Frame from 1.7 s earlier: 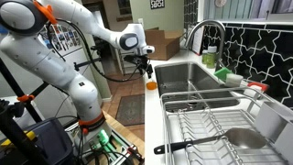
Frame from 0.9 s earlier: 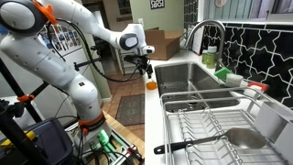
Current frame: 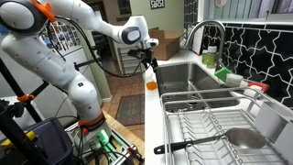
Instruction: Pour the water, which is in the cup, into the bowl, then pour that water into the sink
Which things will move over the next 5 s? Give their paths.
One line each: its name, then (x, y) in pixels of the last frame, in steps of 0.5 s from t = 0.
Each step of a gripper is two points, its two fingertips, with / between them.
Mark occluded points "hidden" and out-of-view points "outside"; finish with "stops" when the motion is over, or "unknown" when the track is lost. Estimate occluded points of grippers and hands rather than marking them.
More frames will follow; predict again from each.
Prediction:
clear cup: (149, 77) (149, 77) (149, 77) (149, 77) (149, 77) (149, 77) (149, 75) (148, 72) (148, 69) (149, 67) (149, 65)
gripper: (155, 72)/(147, 69) (156, 75)/(148, 73) (155, 77)/(149, 75) (155, 76)/(150, 75) (156, 76)/(148, 73) (154, 77)/(148, 75) (152, 78)/(151, 77) (152, 76)/(151, 76) (152, 69)/(151, 69) (153, 65)/(152, 64) (153, 65)/(152, 65)

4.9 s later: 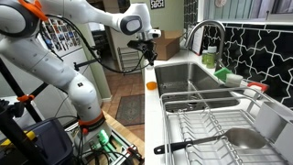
clear cup: (149, 65) (149, 68) (150, 71) (152, 75) (154, 77) stops
gripper: (153, 65)/(152, 65) (153, 65)/(152, 65) (153, 70)/(152, 70) (156, 72)/(155, 72) (158, 72)/(157, 73) (159, 73)/(158, 73) (156, 72)/(155, 73) stops

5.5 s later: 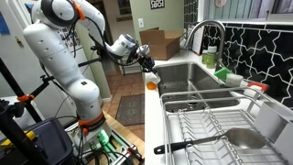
clear cup: (154, 78) (154, 78) (154, 77) (154, 77) (154, 76) (154, 75) (154, 74) (154, 73) (153, 70) (152, 67) (151, 66)
gripper: (156, 72)/(156, 73) (156, 72)/(156, 73) (156, 71)/(156, 72) (156, 70)/(155, 72) (156, 69)/(156, 71) (156, 68)/(155, 70) (156, 68)/(155, 69) (156, 67)/(155, 68) (156, 67)/(155, 68) (155, 63)/(154, 64) (154, 60)/(153, 61)

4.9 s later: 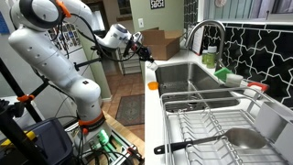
clear cup: (152, 65) (150, 67) (148, 69) (147, 71) (148, 74) (150, 76) stops
gripper: (154, 61)/(153, 62) (154, 60)/(153, 61) (152, 64)/(151, 64) (150, 70)/(149, 71) (151, 73)/(150, 73) (154, 74)/(153, 73) (152, 75)/(152, 75) (154, 75)/(150, 73) (156, 70)/(148, 69) (157, 64)/(150, 63) (158, 61)/(151, 62)

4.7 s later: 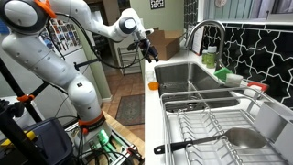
small orange bowl: (153, 86) (153, 86) (153, 86) (153, 86) (153, 86) (154, 86) (154, 86) (155, 86) (164, 82) (165, 81) (175, 80)
gripper: (158, 62)/(151, 63) (158, 61)/(152, 62) (162, 72)/(154, 70) (160, 83)/(152, 78) (159, 88)/(151, 83) (159, 89)/(154, 86) (157, 88)/(157, 88) (159, 87)/(159, 87) (169, 84)/(169, 84) (169, 83)/(169, 83) (182, 79)/(182, 79)

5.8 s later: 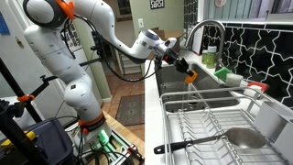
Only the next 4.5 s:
small orange bowl: (191, 77) (190, 79) (189, 80) (184, 81) (177, 82) (174, 79) (163, 77) (157, 79) (154, 81) (153, 82)
gripper: (193, 75)/(193, 75) (193, 76)/(193, 76) (193, 76)/(193, 77) (187, 81)/(187, 81) (180, 82)/(179, 82) (179, 81)/(178, 81) (168, 78)/(168, 78) (159, 81)/(159, 81) (158, 83)/(157, 83) (157, 86)/(157, 85)

